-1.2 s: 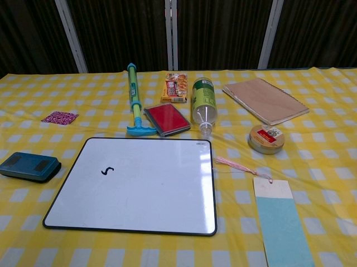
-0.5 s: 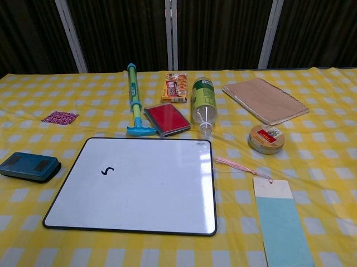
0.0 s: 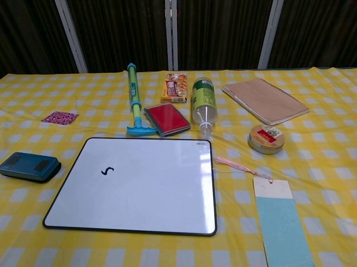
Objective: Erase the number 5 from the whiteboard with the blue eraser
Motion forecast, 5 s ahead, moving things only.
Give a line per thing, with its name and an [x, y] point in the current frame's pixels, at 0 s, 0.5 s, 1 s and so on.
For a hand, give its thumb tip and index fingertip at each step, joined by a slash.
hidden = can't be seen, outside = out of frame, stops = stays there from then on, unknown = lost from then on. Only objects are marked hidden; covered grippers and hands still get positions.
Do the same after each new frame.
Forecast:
blue whiteboard eraser: [30, 167] [30, 167] [30, 167] [42, 158] [80, 138] [118, 158] [119, 161] [113, 159] [128, 166] [109, 156] [114, 160]
five-fingered robot hand: outside [0, 176]/[28, 145] [19, 179]/[43, 152] [38, 169]/[54, 148] [78, 151]/[89, 127] [116, 171]/[127, 147] [118, 173]/[128, 150] [111, 171]/[122, 148] [127, 179]/[137, 155] [108, 168]/[118, 146] [113, 172]/[123, 149]

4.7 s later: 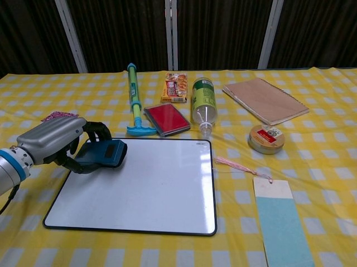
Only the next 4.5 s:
blue whiteboard eraser: [100, 154] [126, 165] [115, 162] [100, 158] [106, 160] [101, 159] [78, 140] [39, 137] [22, 153] [27, 166]
five-fingered robot hand: [99, 166]/[109, 144] [125, 177]/[136, 154] [113, 174]/[124, 151] [99, 170]/[109, 147] [104, 172]/[115, 150] [100, 171]/[109, 149] [77, 153]/[87, 130] [37, 149]/[48, 126] [17, 166]/[30, 136] [8, 182]/[32, 122]

